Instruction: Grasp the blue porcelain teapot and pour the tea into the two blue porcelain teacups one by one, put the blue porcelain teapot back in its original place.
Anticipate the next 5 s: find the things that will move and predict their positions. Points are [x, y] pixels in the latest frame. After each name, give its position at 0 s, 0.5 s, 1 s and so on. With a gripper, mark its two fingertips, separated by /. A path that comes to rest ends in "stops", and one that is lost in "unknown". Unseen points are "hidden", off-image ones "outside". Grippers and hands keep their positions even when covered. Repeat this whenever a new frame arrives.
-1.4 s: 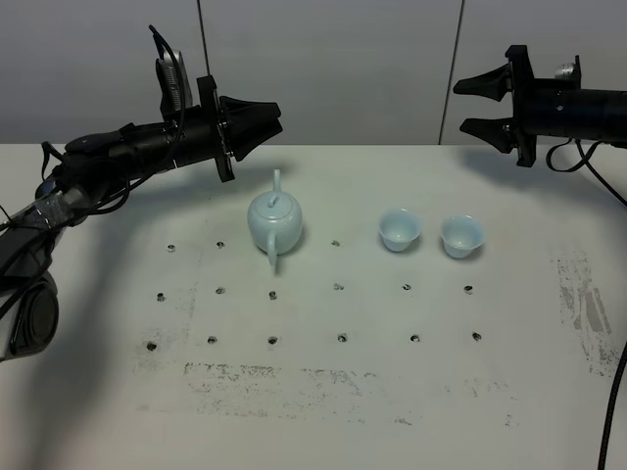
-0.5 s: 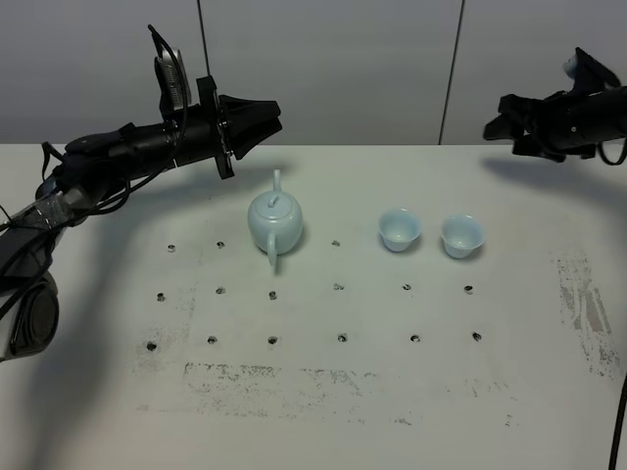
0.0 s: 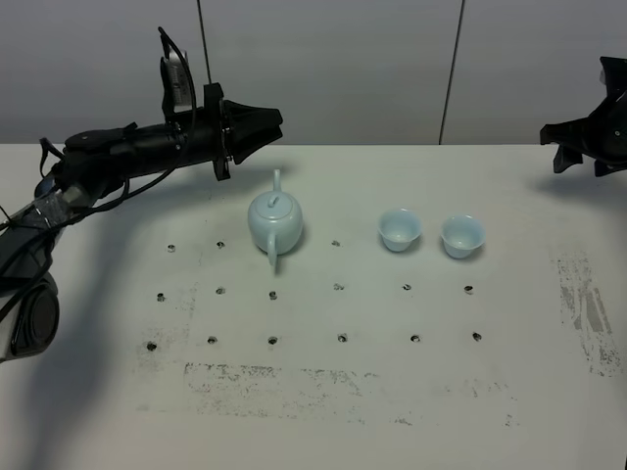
left gripper: [281, 116]/[281, 132] [281, 108]/[281, 123] [282, 101]/[281, 115] [282, 93]/[280, 106] [283, 93]/[280, 106] [283, 97]/[280, 109] [283, 102]/[279, 113] [282, 106]/[278, 116] [233, 101]/[237, 110] [164, 91]/[181, 99] [111, 88]/[139, 95]

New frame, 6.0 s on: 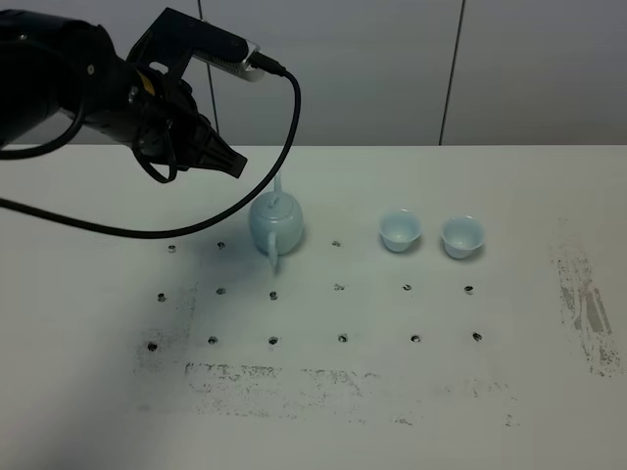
left gripper: [176, 152]/[214, 161] [202, 166]/[239, 174] [228, 179]/[264, 187] [247, 195]/[283, 202] [260, 213]/[294, 222] [272, 232]/[305, 241] [265, 239]/[296, 250] [248, 242]/[277, 255] [238, 245]/[264, 260] [227, 234]/[253, 247] [233, 238]/[260, 248]

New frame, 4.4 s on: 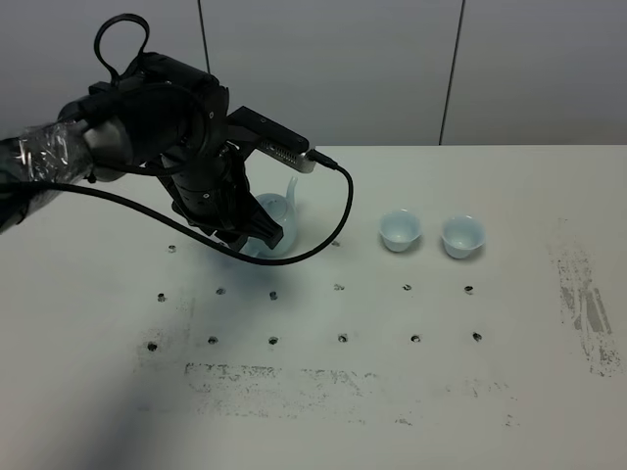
blue porcelain teapot: [270, 223] [270, 223] [270, 223] [270, 222] [279, 205] [321, 156] [392, 123] [419, 129] [424, 140] [421, 157] [420, 172]
left gripper: [225, 233]/[251, 247] [231, 237]/[258, 248] [238, 240]/[261, 248] [245, 239]/[256, 244] [254, 219]/[262, 223] [294, 163]/[301, 168] [361, 124]/[366, 131] [387, 130]/[389, 138] [392, 133]/[392, 141] [393, 143]/[391, 151] [396, 153]/[392, 161]

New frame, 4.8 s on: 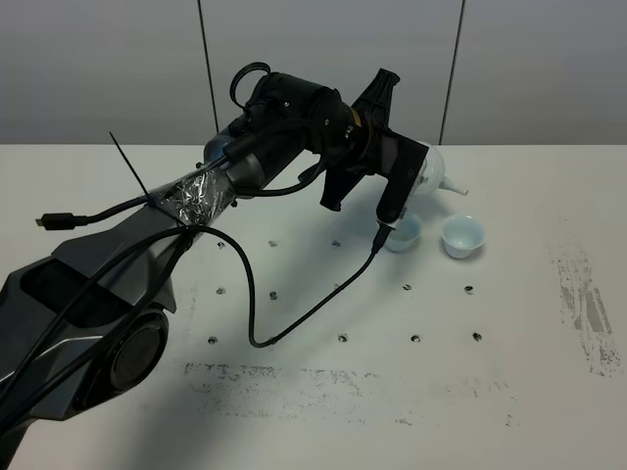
blue porcelain teapot: [418, 170] [423, 176] [426, 180] [425, 176] [425, 172] [428, 168] [434, 167] [436, 167] [438, 169] [429, 171] [428, 185]
left gripper: [394, 152]/[390, 160] [401, 156]/[396, 162] [407, 158]/[401, 163] [407, 153]/[401, 158] [409, 149]/[403, 154] [413, 146]/[406, 150] [421, 146]/[414, 150] [424, 145]/[416, 149] [424, 147]/[417, 151] [412, 149]/[406, 154] [405, 167]/[400, 173]

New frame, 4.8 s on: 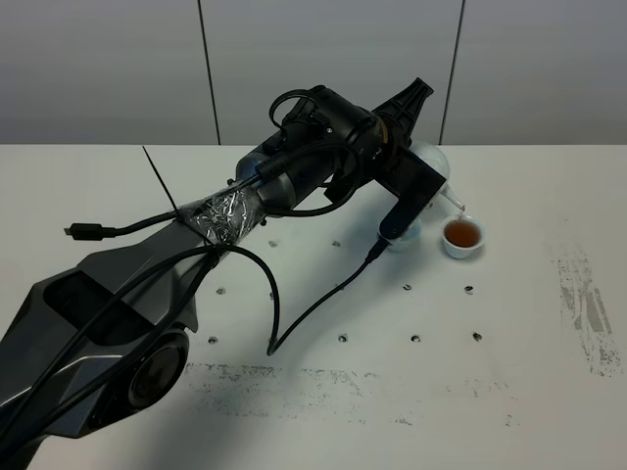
blue porcelain teapot: [423, 172] [435, 203] [446, 234] [451, 252] [454, 266] [458, 280] [434, 211] [364, 170] [339, 167] [348, 172] [356, 178]
left gripper: [404, 151]/[398, 157] [406, 191]/[404, 198] [408, 230]/[411, 240] [413, 251]/[417, 260] [419, 266]/[423, 275] [425, 281]/[429, 289] [400, 209]/[404, 218] [330, 160]/[332, 169] [310, 151]/[308, 159] [323, 152]/[319, 159] [335, 155]/[329, 161]

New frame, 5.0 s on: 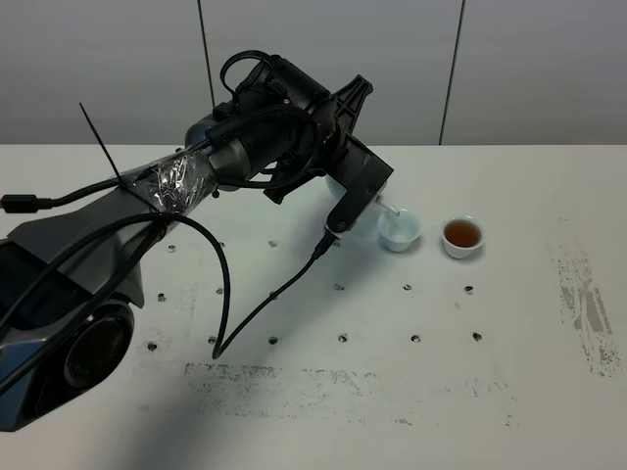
blue porcelain teapot: [357, 178] [360, 176] [363, 175] [366, 173] [371, 170] [375, 168] [376, 166] [376, 164] [376, 164] [377, 168] [380, 170]
left gripper: [336, 155]/[330, 161] [341, 153]/[335, 159] [346, 151]/[339, 156] [351, 149]/[344, 154] [357, 147]/[349, 152] [362, 145]/[354, 149] [364, 144]/[356, 148] [365, 143]/[357, 147] [365, 143]/[358, 147] [367, 147]/[359, 151] [367, 148]/[360, 152]

